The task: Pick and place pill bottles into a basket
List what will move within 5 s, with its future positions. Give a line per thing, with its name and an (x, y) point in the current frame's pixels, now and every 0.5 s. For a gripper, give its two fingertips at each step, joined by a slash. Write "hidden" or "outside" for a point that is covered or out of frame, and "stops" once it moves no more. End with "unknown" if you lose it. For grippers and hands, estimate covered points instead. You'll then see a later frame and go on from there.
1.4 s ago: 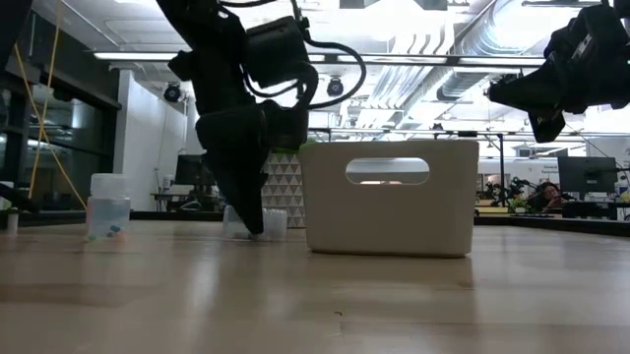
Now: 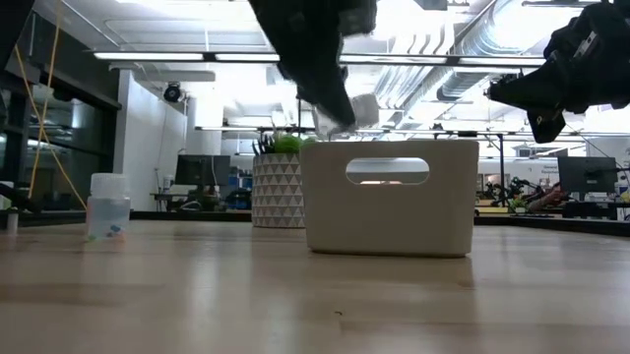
robot's left gripper: (357, 131)/(356, 123) (376, 180)/(374, 168) (374, 200)/(377, 193) (281, 156)/(278, 146) (164, 154)/(153, 145) (108, 180)/(92, 176) (105, 178)/(91, 170) (129, 191)/(117, 182) (135, 194)/(119, 182) (139, 196)/(124, 186) (111, 211)/(92, 203)

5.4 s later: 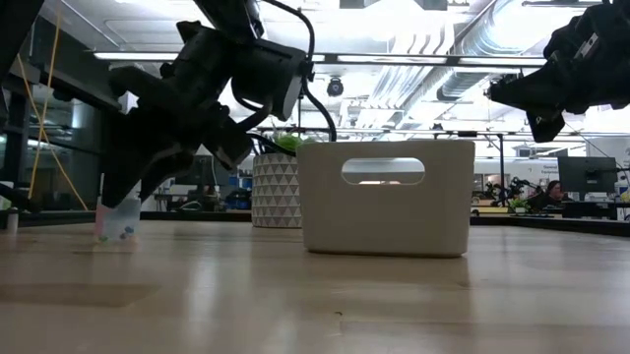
clear bottle with colorful pills: (118, 208) (165, 167) (296, 91) (388, 76) (395, 109) (390, 135) hidden hidden hidden hidden hidden
robot's left gripper: (127, 217)/(112, 211) (129, 192)/(114, 186) (328, 84)/(328, 66) (394, 94)/(394, 65) (404, 123)/(410, 99) (395, 149)/(398, 122) (391, 159)/(394, 130) (324, 149)/(324, 107) (153, 133)/(142, 106) outside outside

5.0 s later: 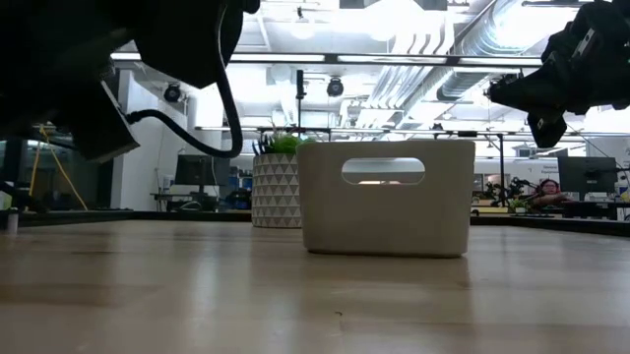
yellowish pill bottle: hidden hidden hidden hidden hidden hidden hidden (407, 91) (404, 118) (400, 163) (397, 199)
robot's left gripper: outside outside outside outside outside (14, 151)/outside (344, 40)/(358, 6) (417, 82)/(439, 51) (410, 162)/(434, 143) (412, 163)/(450, 125) outside

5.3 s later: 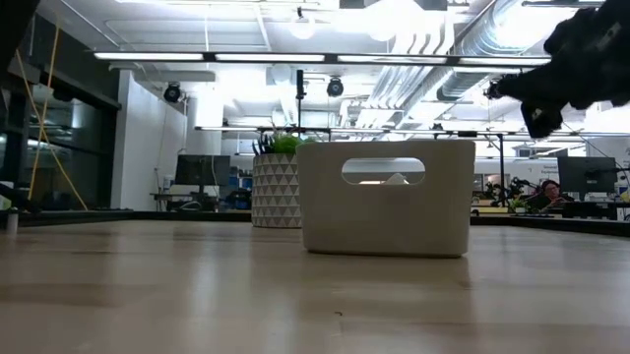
robot's left gripper: outside outside (206, 11)/(204, 5) (170, 48)/(169, 44) (163, 59)/(161, 55) (166, 73)/(164, 67) stops
robot's right gripper: (498, 87)/(498, 87) (500, 36)/(500, 36) (499, 37)/(499, 37) (497, 60)/(497, 60) (490, 85)/(490, 85) stops

